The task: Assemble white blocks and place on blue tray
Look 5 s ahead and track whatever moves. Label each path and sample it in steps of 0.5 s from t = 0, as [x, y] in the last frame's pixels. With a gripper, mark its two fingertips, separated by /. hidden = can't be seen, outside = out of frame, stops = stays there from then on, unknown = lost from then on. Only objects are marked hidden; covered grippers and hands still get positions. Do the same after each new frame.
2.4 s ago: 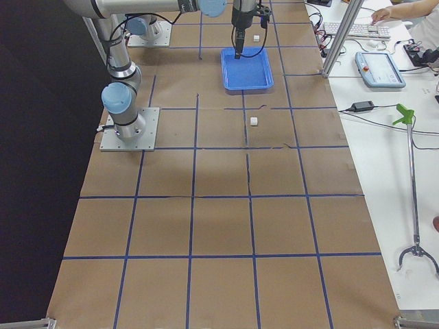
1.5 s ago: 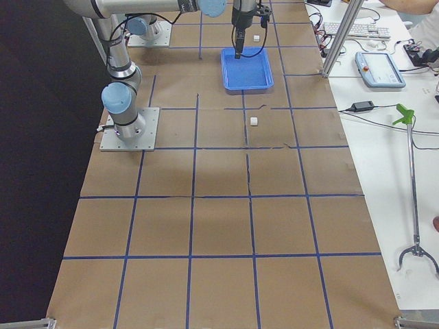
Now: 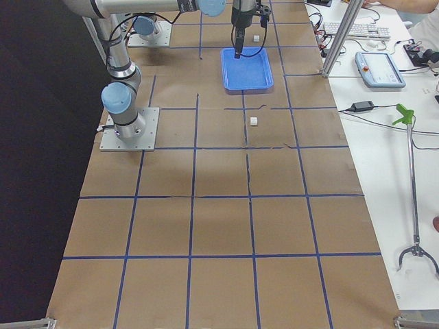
small white block: [256, 38] [256, 38] [256, 38] hidden hidden hidden [245, 53] [243, 63] [241, 68] [241, 69] hidden
robot's left gripper: [254, 2]/[255, 10] [258, 23]/[258, 31] [254, 36]/[254, 44] [255, 38]/[255, 43] [259, 34]/[258, 37] [254, 52]/[249, 54] [248, 62]/[242, 63] [245, 67]/[239, 67] [247, 67]/[235, 68] [251, 56]/[236, 57] [243, 23]/[227, 25]
robot's right gripper: [238, 45]/[237, 58] [238, 45]/[237, 58] [238, 45]/[239, 58] [236, 47]/[247, 59] [237, 57]/[256, 64] [235, 79]/[256, 82] [238, 102]/[257, 102] [244, 118]/[262, 116] [246, 123]/[263, 121] [250, 123]/[260, 122] [253, 122]/[259, 121]

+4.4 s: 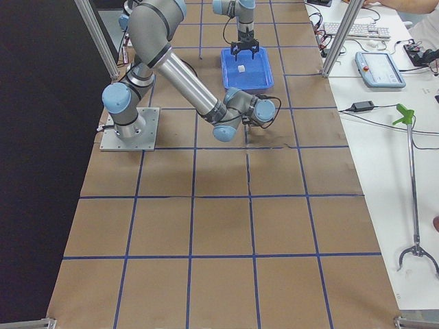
small white block: hidden hidden hidden hidden [250, 68] [249, 69] [247, 72] [245, 73] [243, 72] stops
robot's left gripper: [251, 60]/[236, 61] [245, 29]/[228, 30] [239, 6]/[225, 11] outside/[230, 4] outside/[230, 3] stops
robot's right gripper: [249, 123]/[261, 122] [252, 122]/[259, 121] [257, 116]/[264, 116] [253, 96]/[260, 96] [247, 73]/[253, 73] [245, 70]/[251, 70] [244, 74]/[250, 74] [241, 73]/[247, 73] [240, 73]/[246, 73] stops

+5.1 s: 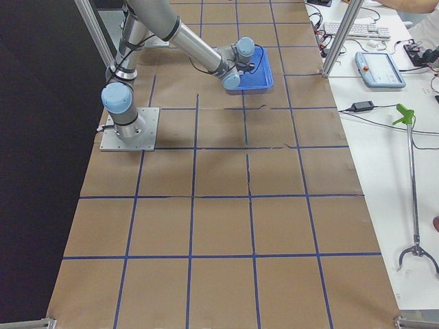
robot's right gripper: [237, 73]/[243, 73] [238, 73]/[244, 73] [238, 73]/[244, 73] [238, 73]/[244, 73] [238, 73]/[244, 73] [238, 73]/[244, 73] [238, 73]/[244, 73] [238, 72]/[246, 72] [237, 72]/[246, 72] [236, 67]/[251, 70] [233, 64]/[247, 71]

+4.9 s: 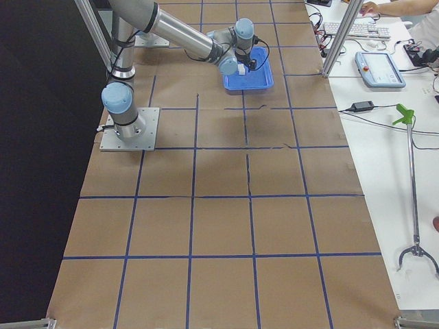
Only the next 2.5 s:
robot's right gripper: [233, 64]/[248, 71] [231, 62]/[243, 73] [234, 56]/[240, 70] [231, 47]/[235, 60] [227, 42]/[231, 55] [228, 44]/[231, 57]

